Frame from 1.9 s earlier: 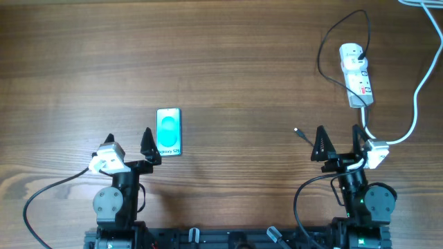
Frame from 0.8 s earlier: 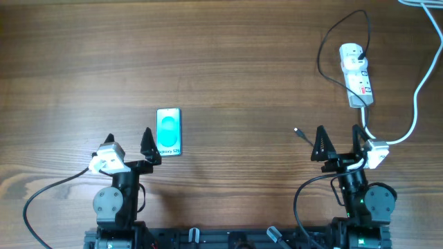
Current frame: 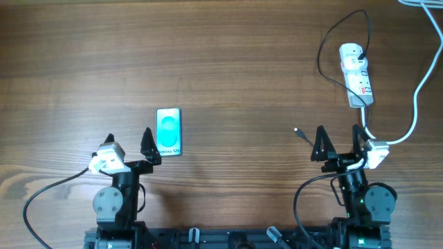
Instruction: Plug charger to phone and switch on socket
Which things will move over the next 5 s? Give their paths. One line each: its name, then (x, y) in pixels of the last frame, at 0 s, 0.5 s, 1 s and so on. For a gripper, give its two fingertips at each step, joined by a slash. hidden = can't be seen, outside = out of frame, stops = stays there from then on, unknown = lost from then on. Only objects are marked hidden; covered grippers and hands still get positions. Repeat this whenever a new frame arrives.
robot's left gripper: (113, 135)/(147, 129) (112, 110)/(149, 108) (105, 85)/(144, 76) (134, 122)/(166, 112) (151, 137)/(182, 136) (154, 137)/(184, 136) (153, 138)/(184, 135) (151, 142)/(182, 138) (155, 139)/(177, 136) (154, 136)/(180, 132) (160, 134)/(174, 131)

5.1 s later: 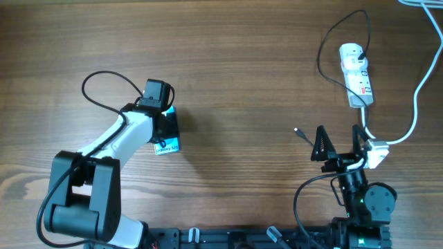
blue-screen phone: (165, 130) (165, 130) (165, 136) (166, 120) (184, 111) (213, 106) (214, 88) (212, 85) (212, 85) (215, 89) (224, 98)
robot's left gripper: (159, 134)/(174, 131) (157, 134)/(176, 131) (158, 140)/(176, 137) (152, 112)/(173, 108) (163, 119)/(183, 113) (206, 113)/(220, 98) (208, 96)/(220, 81) stops
robot's right gripper: (321, 127)/(353, 126) (321, 127)/(353, 126) (321, 127)/(353, 126) (321, 127)/(353, 126) (299, 142)/(299, 144) (283, 154)/(293, 150) (262, 146)/(278, 136) (204, 104)/(230, 93) (205, 89)/(215, 87) (209, 92)/(213, 92) (212, 95)/(213, 95)

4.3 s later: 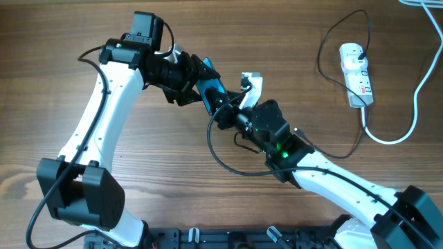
blue-screen phone: (212, 85) (221, 94) (230, 103) (235, 112) (225, 118) (211, 110) (206, 94) (208, 80) (209, 70) (214, 94) (239, 116)
robot's left gripper: (204, 95)/(217, 79) (204, 95)/(217, 80) (204, 98)/(221, 79) (197, 104)/(221, 79) (175, 121)/(200, 96) (199, 115)/(213, 88) (200, 94)/(204, 84) (208, 72)/(208, 71) (207, 62)/(207, 61) (176, 95)/(177, 95) (241, 105)/(241, 104)
robot's right gripper: (208, 91)/(214, 91) (212, 93)/(213, 93) (212, 95)/(213, 94) (248, 115)/(249, 116) (249, 149)/(249, 150) (213, 104)/(213, 106) (210, 99)/(210, 100) (214, 83)/(214, 85) (216, 72)/(211, 88) (219, 110)/(243, 119) (277, 129)/(310, 120)

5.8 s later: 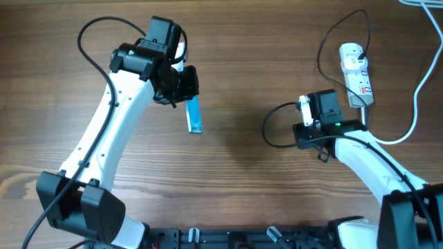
blue-screen phone: (192, 106) (193, 108) (194, 109) (195, 109) (197, 109) (198, 109) (199, 109) (212, 91) (217, 62) (197, 48) (203, 51)
black charger cable plug: hidden hidden hidden (279, 124) hidden hidden hidden hidden (230, 122) (222, 98) (213, 93)
robot's left gripper: (192, 94)/(193, 93) (191, 98)/(192, 98) (191, 98)/(192, 97) (194, 98)/(195, 97) (197, 98)/(198, 97) (198, 97)/(199, 97) (198, 97)/(199, 97) (206, 85)/(207, 85) (219, 42)/(219, 41) (199, 37)/(199, 36) (204, 38)/(204, 38)
robot's right gripper: (299, 134)/(316, 129) (298, 134)/(303, 132) (265, 121)/(280, 117) (282, 126)/(312, 118) (283, 122)/(310, 120) (273, 127)/(290, 122) (280, 131)/(280, 131) (246, 142)/(246, 142) (233, 129)/(233, 129) (225, 105)/(225, 105) (217, 103)/(217, 103)

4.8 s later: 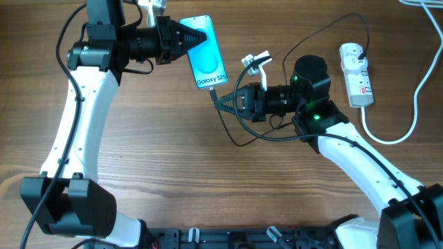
blue-screen phone: (204, 51) (203, 52) (201, 53) (202, 54) (205, 56) (209, 56) (213, 56) (213, 60) (213, 67) (214, 66) (206, 81)
black charger cable plug: (213, 93) (213, 93) (214, 93) (213, 95) (213, 97) (218, 96) (221, 96) (219, 101) (218, 108) (219, 107) (212, 120)
robot's left gripper: (204, 38)/(204, 38) (204, 39)/(204, 39) (202, 40)/(203, 40) (204, 41)/(204, 41) (206, 47)/(206, 47) (215, 42)/(216, 42) (215, 42)/(215, 42) (216, 49)/(216, 49) (216, 56)/(216, 55) (217, 54)/(218, 54) (205, 59)/(205, 59)
robot's right gripper: (216, 104)/(217, 104) (217, 103)/(217, 103) (217, 101)/(217, 101) (214, 102)/(214, 101) (213, 98)/(214, 97) (214, 100)/(216, 97) (215, 105)/(215, 104) (213, 110)/(213, 109) (212, 115)/(212, 114) (213, 114)/(213, 113) (221, 98)/(229, 92)

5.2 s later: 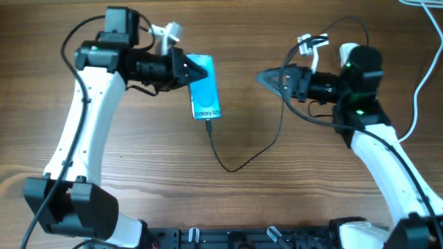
blue-screen phone: (204, 86) (236, 102) (253, 108) (250, 111) (255, 111) (261, 111) stops
black charger cable plug: (208, 126) (236, 134) (250, 139) (251, 140) (255, 140) (260, 140) stops
robot's left gripper: (204, 75)/(205, 75) (240, 93)/(240, 93) (256, 100)/(256, 100) (251, 104)/(253, 103) (245, 105)/(256, 102) (228, 108)/(241, 102) (149, 112)/(178, 109) (110, 156)/(152, 151) (95, 173)/(142, 163) stops
robot's right gripper: (258, 78)/(262, 75) (260, 117)/(274, 116) (276, 127)/(303, 131) (280, 127)/(308, 130) (280, 127)/(308, 130) (280, 126)/(308, 130) (295, 110)/(323, 125) (381, 90)/(383, 92) (382, 65)/(382, 66) (368, 68)/(368, 68) (365, 72)/(365, 72)

